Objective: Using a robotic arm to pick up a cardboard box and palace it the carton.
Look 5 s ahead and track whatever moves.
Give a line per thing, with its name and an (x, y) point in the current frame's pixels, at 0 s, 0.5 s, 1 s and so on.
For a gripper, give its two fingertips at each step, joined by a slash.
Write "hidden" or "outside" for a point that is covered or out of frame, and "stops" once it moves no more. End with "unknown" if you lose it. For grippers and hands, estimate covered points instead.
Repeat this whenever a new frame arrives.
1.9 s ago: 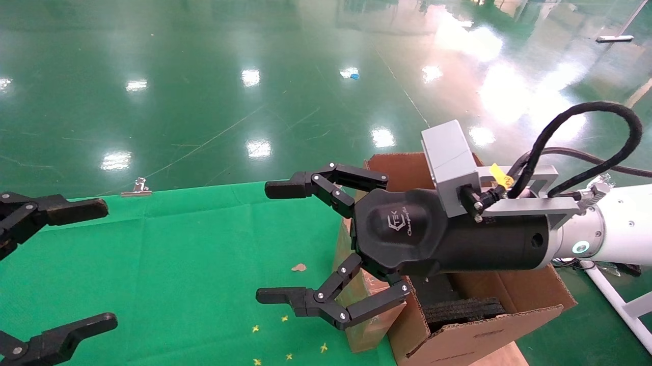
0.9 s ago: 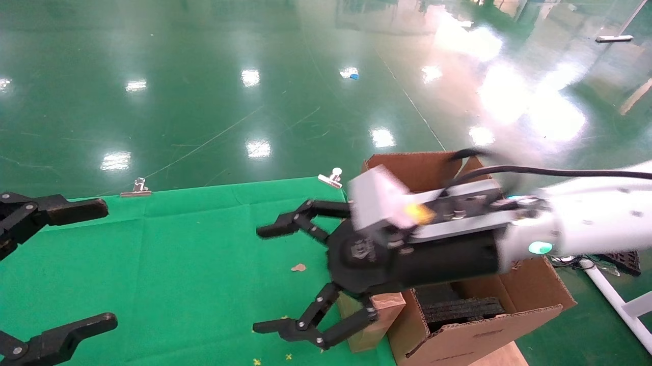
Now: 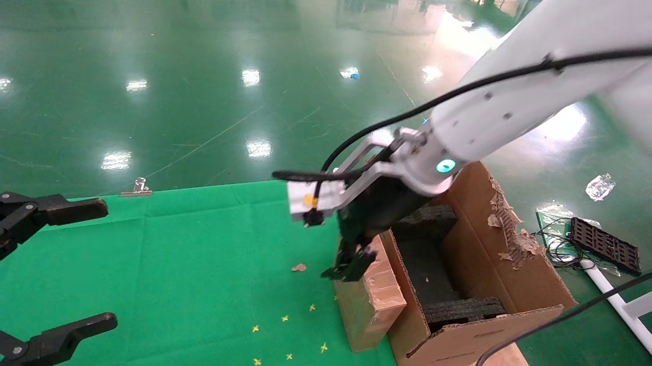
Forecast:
small brown cardboard box: (367, 282) (367, 282) (367, 282) (367, 282) (367, 282) (369, 281) (364, 272) (358, 212) (431, 117) (475, 201) (488, 242)
robot's right gripper: (314, 281)/(306, 230) (353, 290)/(342, 241) (364, 282)/(359, 235) (352, 277)/(376, 245) (342, 280)/(373, 257) (346, 284)/(375, 263) (349, 285)/(369, 271) (339, 203)/(348, 198) (426, 134)/(433, 132) (474, 205)/(480, 203) (482, 236)/(489, 234)

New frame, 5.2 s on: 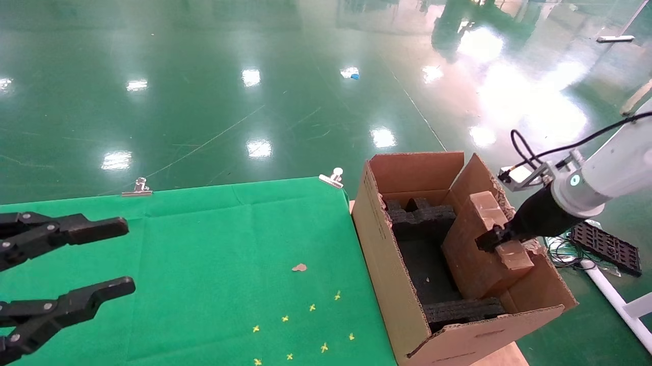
small brown cardboard box: (485, 247) (475, 259) (470, 263) (470, 261) (469, 263) (456, 268) stops
robot's right gripper: (479, 244)/(486, 242) (468, 262)/(474, 260) (461, 266)/(467, 264) (462, 262)/(470, 259) (456, 251)/(475, 246) (448, 202)/(476, 194) (451, 123)/(483, 110) (399, 133)/(426, 119) (328, 165)/(350, 146) (279, 194)/(297, 161) (253, 245)/(265, 180)

